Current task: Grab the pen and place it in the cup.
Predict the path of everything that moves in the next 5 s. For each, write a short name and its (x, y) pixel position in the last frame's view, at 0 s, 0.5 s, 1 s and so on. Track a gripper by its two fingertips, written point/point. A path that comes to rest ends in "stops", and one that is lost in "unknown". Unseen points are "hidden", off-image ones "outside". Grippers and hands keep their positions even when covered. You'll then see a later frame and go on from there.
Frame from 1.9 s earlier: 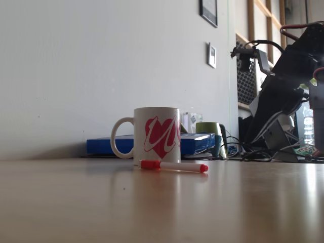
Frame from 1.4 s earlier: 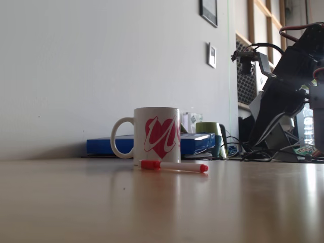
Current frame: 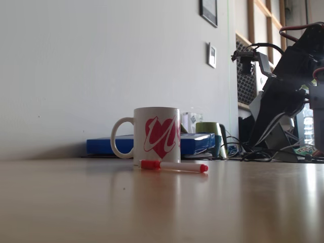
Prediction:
gripper: (235, 135)/(235, 135) (234, 138)/(234, 138) (212, 128)/(214, 130) (197, 147)/(214, 155) (191, 137)/(210, 143) (173, 132)/(187, 137) (156, 140)/(164, 147) (172, 164)/(189, 176) (163, 161)/(180, 173) (158, 158)/(178, 169) (160, 172)/(181, 183)

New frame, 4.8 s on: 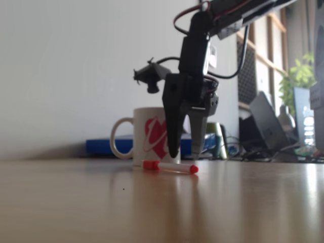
red and white pen: (170, 167) (170, 167) (168, 167) (166, 167) (165, 167) (160, 117) (156, 67) (158, 56) (161, 54) (159, 68) (160, 79)
gripper: (158, 159)/(179, 171) (148, 170)/(169, 182) (147, 170)/(160, 177) (162, 178)/(166, 180) (164, 178)/(166, 179) (148, 138)/(151, 140) (150, 68)/(151, 70) (162, 61)/(162, 64) (162, 58)/(161, 61) (158, 71)/(158, 74) (160, 83)/(160, 86)

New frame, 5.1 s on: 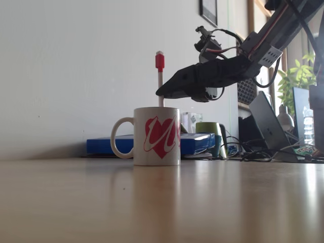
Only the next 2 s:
red and white pen: (160, 81) (159, 92) (158, 109) (156, 134) (156, 134)
gripper: (160, 85)/(159, 88) (159, 96)/(158, 99) (158, 97)/(157, 105) (157, 97)/(156, 109) (157, 97)/(156, 109)

